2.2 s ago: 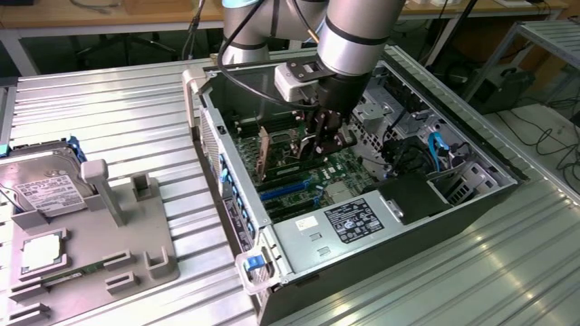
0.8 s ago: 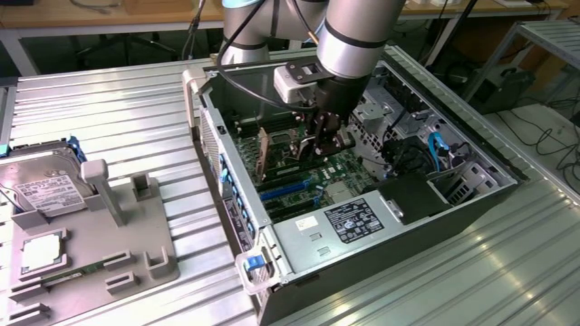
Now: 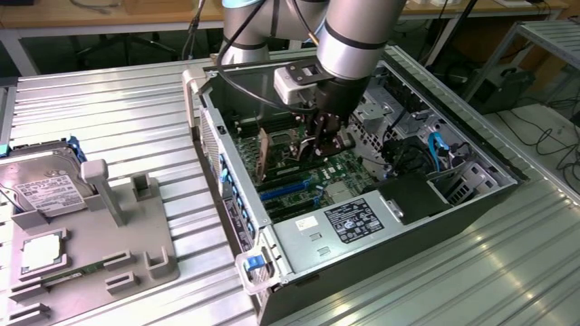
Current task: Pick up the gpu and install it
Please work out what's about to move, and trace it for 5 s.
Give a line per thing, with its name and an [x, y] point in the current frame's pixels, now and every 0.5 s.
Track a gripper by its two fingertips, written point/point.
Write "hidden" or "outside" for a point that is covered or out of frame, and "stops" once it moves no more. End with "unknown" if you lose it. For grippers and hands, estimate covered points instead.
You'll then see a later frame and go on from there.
graphics card with metal bracket: [288, 166] [288, 167] [289, 168] [289, 169] [289, 170] [288, 172] [287, 173] [285, 175] [283, 176] stops
gripper: [310, 150]/[315, 158] [311, 151]/[316, 159] [312, 153]/[317, 161] [312, 153]/[317, 162] [312, 153]/[317, 162] [312, 153]/[317, 162] [309, 156]/[314, 164] [306, 159]/[311, 167] [303, 162]/[308, 170] [302, 163]/[307, 171] [299, 165]/[304, 173]

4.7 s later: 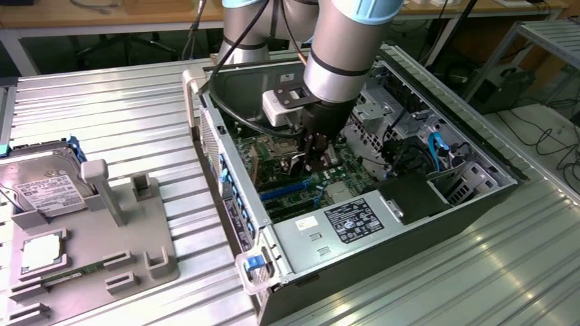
gripper: [301, 164]/[306, 173] [299, 166]/[304, 174] [299, 168]/[304, 176] [299, 169]/[303, 177] [297, 171]/[301, 179] [296, 173]/[300, 181] [294, 174]/[298, 182] [292, 175]/[297, 183] stops

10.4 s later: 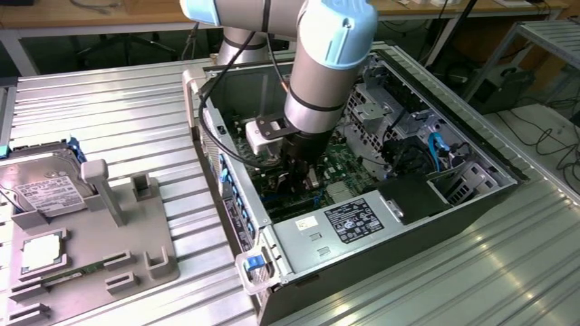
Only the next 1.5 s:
gripper: [287, 183]/[292, 192] [288, 179]/[293, 190] [290, 172]/[296, 183] [292, 163]/[298, 174]

